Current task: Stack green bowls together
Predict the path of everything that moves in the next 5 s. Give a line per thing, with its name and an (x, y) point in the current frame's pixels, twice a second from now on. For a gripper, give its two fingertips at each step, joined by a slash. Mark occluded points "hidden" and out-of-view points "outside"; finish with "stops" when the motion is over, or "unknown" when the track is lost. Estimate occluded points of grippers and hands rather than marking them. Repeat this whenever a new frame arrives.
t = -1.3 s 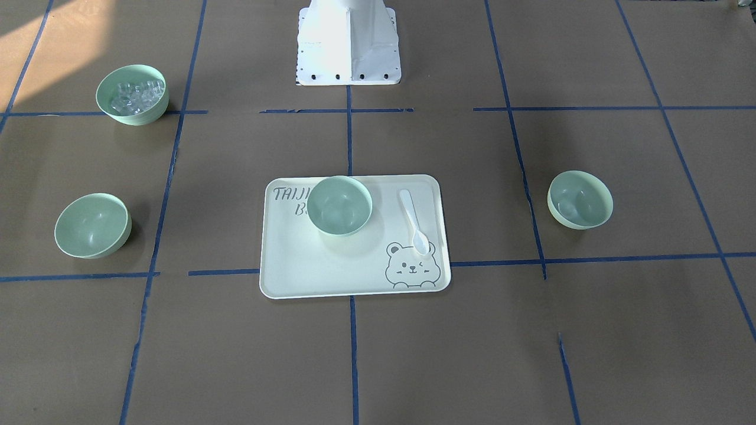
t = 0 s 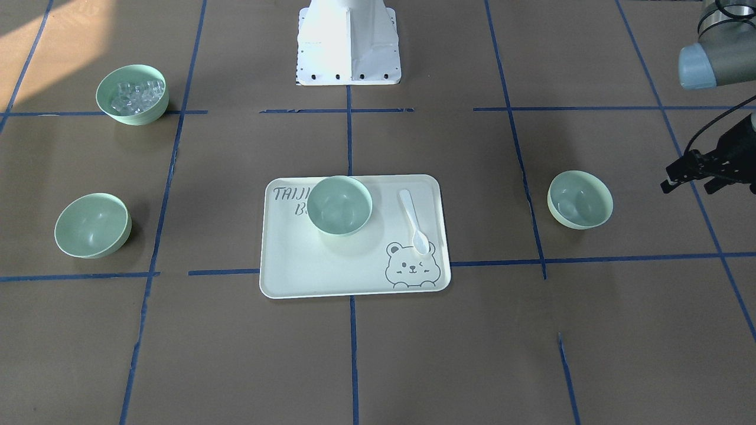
green bowl: (580, 199) (580, 199) (579, 199) (579, 199) (577, 193) (576, 187) (574, 182) (556, 185) (502, 190) (451, 193) (406, 195)
robot's left gripper: (707, 191)/(666, 190) (649, 199)/(613, 199) (622, 202)/(592, 203) (604, 203)/(598, 203) (597, 188)/(595, 188) (598, 180)/(596, 180) (599, 182)/(597, 182) (593, 186)/(591, 186) (549, 192)/(547, 192) (460, 187)/(459, 188) (398, 186)/(396, 187)
robot's right gripper: outside outside outside outside outside (59, 215)/(17, 219) (85, 224)/(43, 227) (87, 233)/(67, 234) (84, 229)/(82, 229) (70, 230)/(68, 231) (72, 235)/(71, 235)

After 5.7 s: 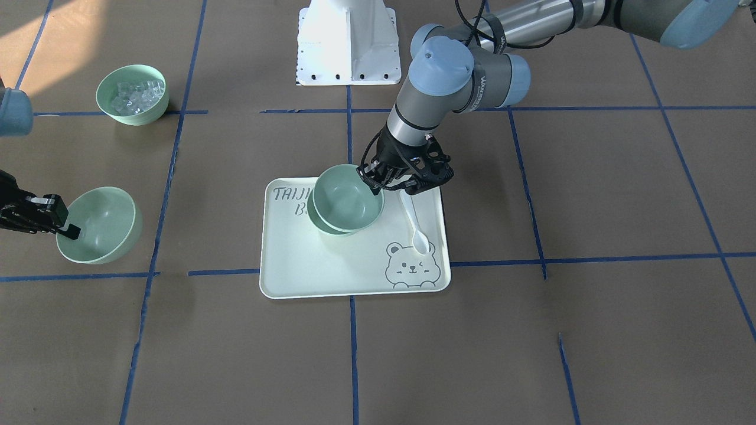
green bowl: (99, 226) (100, 225) (101, 224) (123, 221) (193, 214) (263, 207) (302, 202) (322, 199) (341, 195) stops
robot's left gripper: (376, 191)/(374, 191) (373, 191)/(371, 191) (369, 188)/(366, 189) (390, 183)/(360, 191) (432, 192)/(393, 201) (492, 195)/(450, 203) (545, 202)/(501, 209) (565, 204)/(521, 210) stops
robot's right gripper: (79, 235)/(77, 236) (82, 233)/(80, 233) (82, 233)/(81, 233) (84, 233)/(82, 233) (129, 235)/(128, 236) (233, 223)/(232, 224) (293, 208)/(291, 209) (313, 203)/(311, 203) (313, 202)/(311, 202) (314, 201)/(311, 201) (327, 198)/(300, 202)

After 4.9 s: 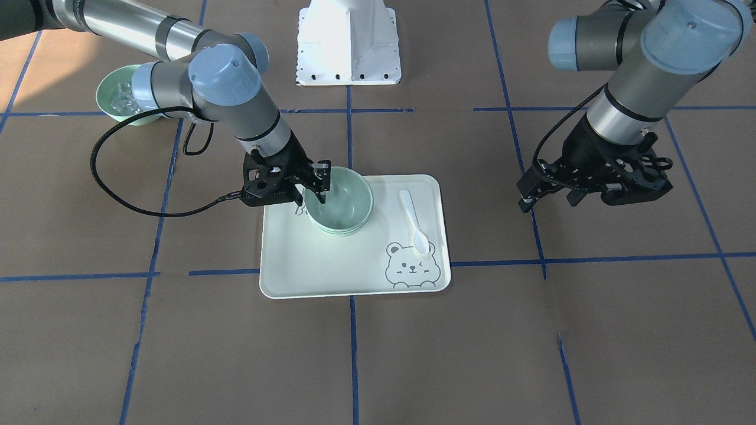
robot's left gripper: (568, 203)/(523, 208) (570, 204)/(526, 209) (645, 207)/(597, 209) outside/(712, 191) outside outside outside outside outside stops
robot's right gripper: (323, 200)/(304, 202) (326, 193)/(283, 198) (252, 184)/(204, 191) (108, 189)/(54, 201) outside outside outside outside outside outside outside

